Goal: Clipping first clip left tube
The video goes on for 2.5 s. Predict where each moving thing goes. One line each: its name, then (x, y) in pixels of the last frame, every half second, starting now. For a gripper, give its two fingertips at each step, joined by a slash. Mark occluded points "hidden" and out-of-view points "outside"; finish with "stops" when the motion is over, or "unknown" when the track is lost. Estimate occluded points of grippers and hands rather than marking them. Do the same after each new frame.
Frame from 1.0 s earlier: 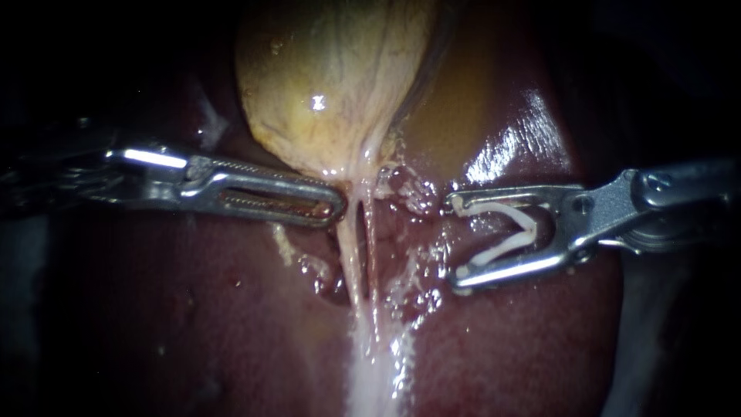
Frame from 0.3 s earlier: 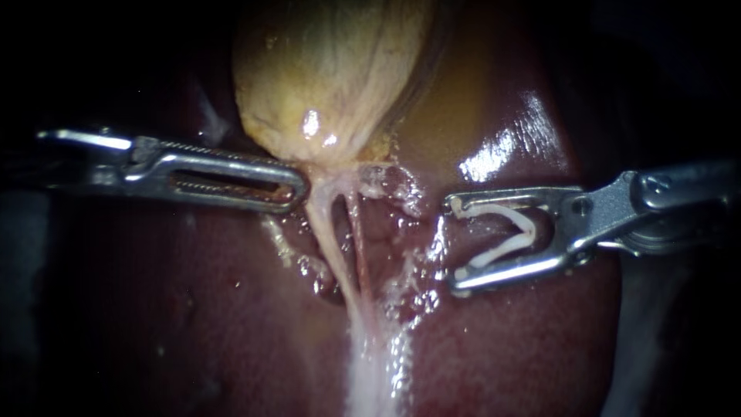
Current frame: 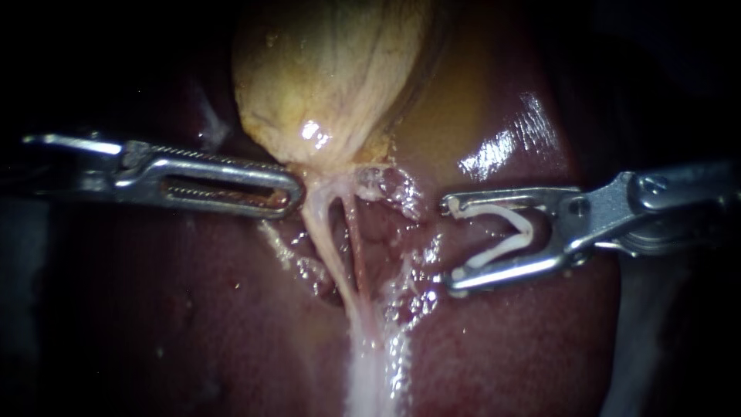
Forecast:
white surgical clip: (493, 241) (420, 249) (377, 273) (365, 310) (356, 321) (348, 325)
right gripper: (441, 203)/(447, 286) (375, 214)/(374, 295) (338, 239)/(328, 315) (331, 280)/(320, 356) (320, 302)/(313, 357) (308, 320)/(305, 348)

